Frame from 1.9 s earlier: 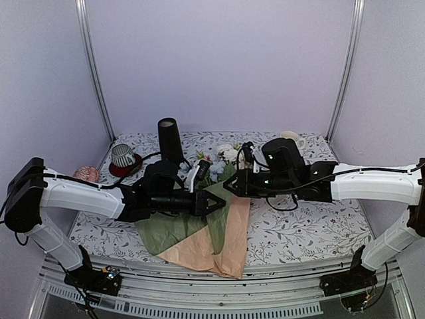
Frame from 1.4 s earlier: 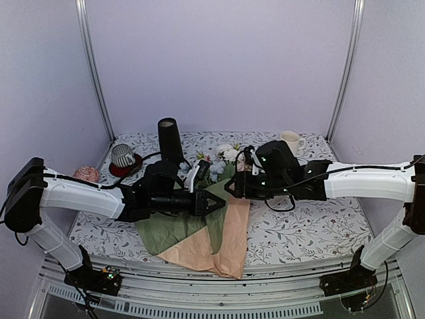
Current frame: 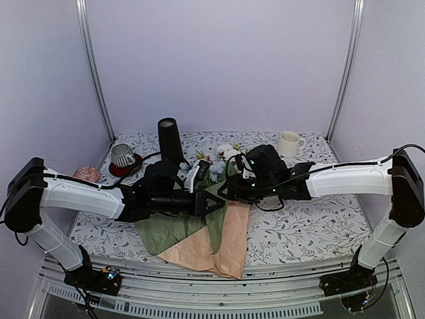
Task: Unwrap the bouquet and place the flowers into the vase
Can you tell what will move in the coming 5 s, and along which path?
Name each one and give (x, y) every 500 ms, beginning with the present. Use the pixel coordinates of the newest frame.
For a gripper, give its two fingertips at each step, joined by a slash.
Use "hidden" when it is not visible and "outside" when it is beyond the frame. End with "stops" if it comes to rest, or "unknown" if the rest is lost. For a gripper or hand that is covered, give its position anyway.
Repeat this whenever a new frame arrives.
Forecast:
green and peach wrapping paper: (198, 229) (203, 225) (209, 224) (221, 228) (228, 230) stops
robot's left gripper: (222, 203)/(224, 204) (221, 202)/(223, 203) (222, 201)/(224, 201) (238, 208)/(240, 209) (259, 219)/(261, 220) (274, 230)/(277, 230) (275, 238)/(278, 239) (268, 193)/(271, 194) (201, 219)/(204, 219) (192, 220)/(195, 220) (187, 221)/(190, 221)
robot's right gripper: (219, 192)/(228, 195) (236, 179)/(237, 179) (281, 181)/(281, 181) (306, 192)/(309, 192) (310, 192)/(322, 195) (318, 170)/(333, 174) (297, 200)/(314, 202) (286, 200)/(298, 203) (270, 217)/(271, 217) (262, 215)/(263, 215) (270, 211)/(271, 211)

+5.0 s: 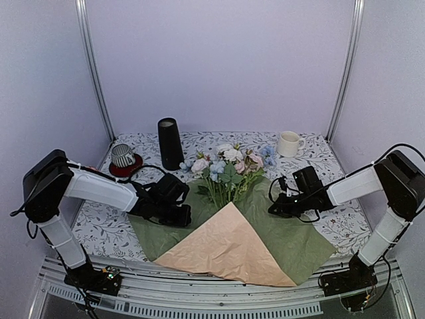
green and peach wrapping paper: (230, 231) (234, 222) (237, 212) (237, 214) (236, 218) (237, 229) stops
white rose stem: (230, 178) (231, 172) (233, 167) stops
pink rose stem: (242, 181) (242, 175) (243, 171) stops
bunch of blue, blush and yellow flowers: (228, 182) (229, 177) (230, 173) stops
robot's left gripper: (187, 221)/(190, 221) (195, 211)/(196, 211) (197, 201)/(199, 201) (207, 212)/(210, 213) (212, 256)/(215, 258) (207, 271)/(209, 273) (198, 259)/(202, 262) (196, 270)/(198, 272) (198, 266)/(201, 268) (197, 270)/(199, 272) (186, 242)/(189, 244)
robot's right gripper: (270, 211)/(271, 211) (271, 196)/(272, 197) (274, 186)/(276, 186) (272, 191)/(273, 192) (267, 222)/(268, 221) (271, 257)/(272, 257) (266, 248)/(267, 248) (264, 265)/(265, 264) (259, 256)/(260, 256) (259, 264)/(261, 263) (256, 233)/(258, 232)

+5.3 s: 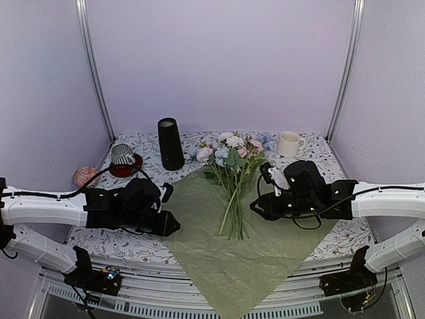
robot's left gripper: (174, 226)/(179, 226) (170, 237)/(174, 237) (172, 222)/(177, 222) (173, 213)/(180, 213) (166, 226)/(173, 225) (181, 204)/(187, 204) (205, 198)/(211, 198) (206, 199)/(212, 199) (207, 196)/(213, 196) (205, 195)/(212, 195) (204, 194)/(213, 193)
robot's right gripper: (251, 207)/(258, 205) (237, 171)/(258, 163) (247, 189)/(267, 181) (247, 189)/(266, 182) (244, 190)/(263, 183) (246, 189)/(262, 184) (249, 194)/(259, 193) (240, 203)/(246, 202) (237, 208)/(241, 208) (241, 206)/(241, 205) (239, 199)/(242, 198)

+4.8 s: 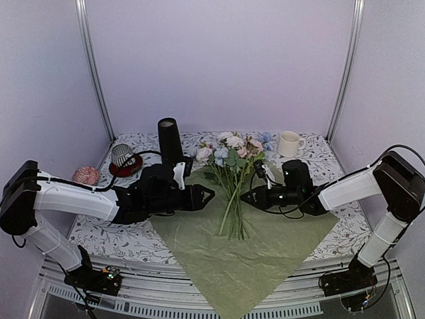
white rose stem: (233, 165) (233, 165) (232, 165) (226, 157) (228, 142) (220, 131) (212, 130) (203, 130) (189, 110) (169, 80) (149, 50)
robot's left gripper: (204, 194)/(214, 193) (203, 192)/(213, 192) (203, 192)/(213, 192) (203, 192)/(213, 192) (207, 188)/(220, 188) (218, 169)/(229, 169) (220, 165)/(227, 164) (223, 164)/(223, 164) (206, 152)/(206, 152) (161, 85)/(161, 84) (144, 56)/(145, 56)
robot's right gripper: (241, 198)/(243, 197) (238, 207)/(242, 207) (236, 209)/(239, 209) (238, 206)/(239, 206) (239, 200)/(239, 200) (234, 202)/(234, 202) (231, 205)/(232, 204) (229, 208)/(231, 205) (231, 207)/(236, 197) (234, 200)/(241, 191) (234, 200)/(241, 190)

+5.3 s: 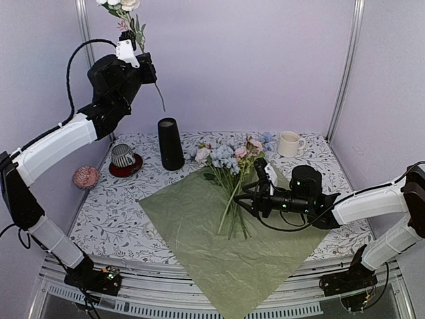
white rose stem: (135, 30) (145, 53) (157, 78) (153, 85) (148, 93) stops
robot's left gripper: (147, 56)/(147, 56) (153, 76)/(154, 76) (163, 105)/(164, 105) (159, 117)/(172, 116) (148, 136)/(165, 133) (131, 135)/(153, 128) (140, 162)/(159, 162) (140, 171)/(158, 175) (138, 165)/(156, 170) stops
robot's right gripper: (234, 200)/(242, 190) (234, 199)/(242, 190) (234, 201)/(241, 191) (234, 202)/(241, 192) (234, 202)/(241, 192) (235, 198)/(248, 186) (238, 193)/(257, 182) (245, 193)/(255, 192) (236, 193)/(245, 194) (239, 196)/(245, 197) (237, 196)/(239, 196)

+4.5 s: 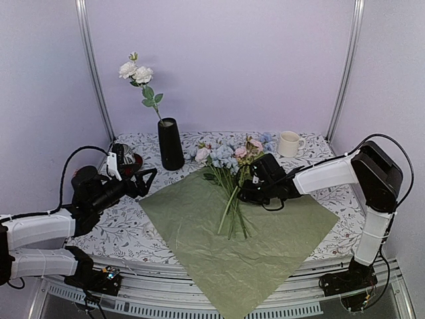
pink rose stem: (243, 170) (244, 170) (252, 158) (252, 144) (232, 138) (211, 140) (203, 139) (201, 138) (187, 131) (165, 119) (149, 108)
robot's left gripper: (139, 165)/(156, 171) (140, 166)/(157, 171) (140, 166)/(157, 171) (141, 164)/(157, 171) (168, 174)/(176, 183) (196, 170)/(203, 177) (205, 172)/(209, 176) (211, 177)/(212, 177) (202, 169)/(202, 169) (181, 159)/(181, 159) (163, 143)/(163, 144)
robot's right gripper: (238, 196)/(245, 197) (237, 195)/(239, 196) (250, 182)/(250, 183) (255, 183)/(256, 183) (239, 190)/(239, 190) (220, 205)/(220, 204) (216, 206)/(216, 205) (213, 206)/(214, 206) (218, 203)/(226, 195) (246, 192)/(259, 186) (242, 203)/(266, 192)

